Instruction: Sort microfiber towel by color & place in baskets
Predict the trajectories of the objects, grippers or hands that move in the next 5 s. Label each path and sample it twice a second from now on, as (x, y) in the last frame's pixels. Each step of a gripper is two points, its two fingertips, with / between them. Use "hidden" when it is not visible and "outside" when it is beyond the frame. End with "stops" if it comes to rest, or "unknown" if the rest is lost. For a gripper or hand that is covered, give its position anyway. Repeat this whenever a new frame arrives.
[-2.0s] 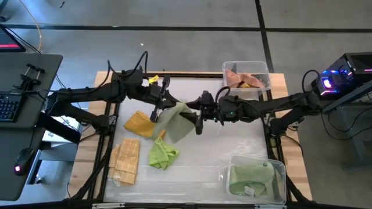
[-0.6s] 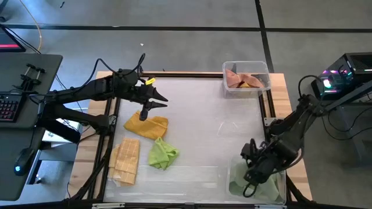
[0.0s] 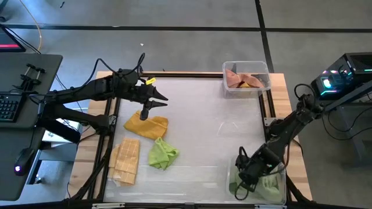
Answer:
pale green towel: (255, 182) (256, 183) (255, 182) (254, 182) (254, 182) (255, 175) stops
lime green towel: (163, 154) (163, 154) (163, 154) (163, 154) (163, 154) (163, 154) (163, 154) (163, 155) (163, 155) (167, 154) (177, 151)
robot's left gripper: (168, 100)/(167, 104) (169, 99)/(169, 102) (169, 99)/(169, 102) (169, 98)/(169, 102) (169, 98)/(169, 102) (169, 102)/(169, 106) (158, 122)/(158, 126) (156, 137)/(157, 139) (163, 149)/(162, 157) (166, 155)/(165, 159) (176, 153)/(176, 154)
robot's right gripper: (249, 181)/(251, 176) (255, 187)/(257, 184) (256, 175)/(256, 175) (253, 179)/(253, 179) (252, 181)/(252, 181) (251, 178)/(251, 178) (216, 132)/(219, 130) (197, 126)/(201, 122) (197, 133)/(201, 128) (197, 135)/(201, 130) (200, 139)/(203, 134)

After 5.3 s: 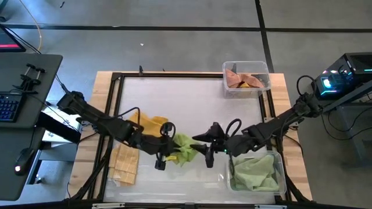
lime green towel: (183, 149) (185, 147) (187, 145) (224, 162) (246, 172) (252, 172) (249, 171) (249, 172) (250, 172) stops
robot's left gripper: (182, 148)/(182, 149) (188, 143)/(188, 144) (190, 142)/(190, 144) (180, 134)/(180, 137) (180, 132)/(180, 135) (180, 132)/(180, 135) (180, 132)/(180, 135) (179, 132)/(179, 135) (179, 132)/(179, 136) (180, 130)/(180, 133) (182, 129)/(182, 133)
robot's right gripper: (190, 145)/(192, 138) (187, 150)/(188, 138) (185, 146)/(185, 143) (225, 168)/(225, 167) (254, 174)/(254, 173) (259, 179)/(263, 173) (254, 173)/(257, 167) (266, 177)/(272, 170) (281, 183)/(284, 180) (257, 171)/(257, 170) (254, 172)/(254, 172)

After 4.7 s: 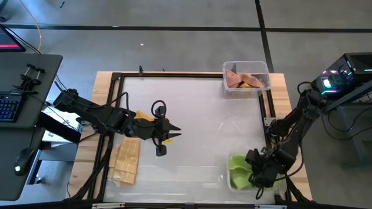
mustard yellow towel: (146, 125) (146, 125) (147, 125) (153, 123) (170, 117) (184, 111) (183, 110) (200, 105) (248, 80) (248, 82) (245, 80)
robot's left gripper: (181, 129)/(181, 133) (179, 133)/(179, 136) (144, 135)/(146, 138) (143, 130)/(150, 135) (164, 122)/(164, 122) (179, 108)/(179, 108) (180, 99)/(180, 99) (174, 95)/(175, 97) (172, 84)/(173, 87) (173, 84)/(174, 87) (173, 89)/(174, 92)
robot's right gripper: (253, 171)/(253, 171) (252, 170)/(252, 170) (225, 150)/(226, 145) (202, 124)/(204, 118) (195, 108)/(198, 103) (190, 111)/(194, 103) (183, 107)/(184, 98) (194, 98)/(195, 97) (239, 71)/(239, 71) (239, 75)/(242, 73) (238, 71)/(243, 70)

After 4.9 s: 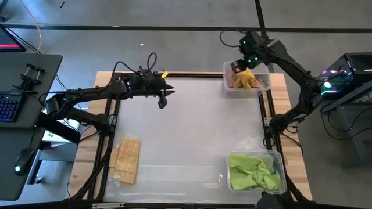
peach checked towel: (124, 161) (124, 161) (124, 161) (124, 161) (124, 161) (124, 161) (125, 163) (125, 165) (144, 148) (166, 121) (175, 95)
robot's left gripper: (173, 88)/(174, 91) (174, 88)/(175, 91) (174, 86)/(175, 89) (165, 90)/(167, 93) (142, 108)/(143, 110) (128, 134)/(130, 135) (131, 147)/(134, 149) (130, 153)/(135, 157) (140, 145)/(140, 145) (165, 113)/(165, 113) (165, 82)/(166, 82)
robot's right gripper: (240, 68)/(246, 66) (236, 80)/(236, 80) (240, 77)/(240, 77) (234, 70)/(238, 70) (201, 76)/(204, 73) (196, 81)/(199, 78) (196, 83)/(199, 80) (197, 85)/(200, 81) (201, 91)/(203, 87) (189, 94)/(189, 89) (179, 91)/(178, 79)

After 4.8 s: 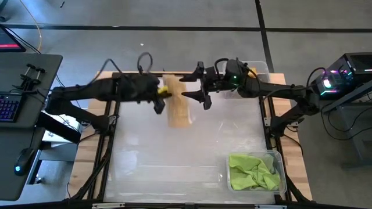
peach checked towel: (177, 101) (171, 86) (172, 84) (172, 85) (168, 88) (162, 92) (167, 85) (193, 78) (237, 79) (243, 82) (243, 81)
robot's left gripper: (170, 93)/(170, 93) (161, 75)/(161, 75) (165, 77)/(165, 77) (165, 76)/(165, 76) (165, 78)/(165, 78) (165, 80)/(165, 80) (165, 78)/(165, 79) (156, 71)/(157, 75) (159, 69)/(160, 73) stops
robot's right gripper: (182, 93)/(180, 80) (174, 86)/(174, 74) (164, 86)/(165, 75) (167, 74)/(169, 61) (170, 93)/(169, 79) (165, 94)/(165, 83) (165, 86)/(165, 85) (200, 67)/(201, 66) (251, 71)/(252, 71) (243, 81)/(245, 82) (241, 72)/(248, 74)

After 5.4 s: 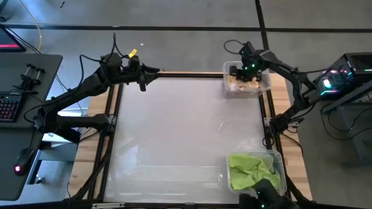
robot's left gripper: (160, 70)/(161, 74) (160, 70)/(161, 73) (161, 74)/(163, 77) (157, 82)/(157, 86) (153, 84)/(153, 88) (153, 85)/(154, 88) (153, 85)/(154, 89) (147, 89)/(148, 95) (147, 99)/(147, 103) (151, 113)/(151, 116) (147, 115)/(147, 119)
robot's right gripper: (236, 80)/(240, 81) (236, 75)/(239, 76) (230, 76)/(233, 76) (227, 105)/(227, 103) (233, 121)/(231, 118) (249, 116)/(247, 113) (237, 122)/(235, 119) (233, 119)/(232, 117) stops

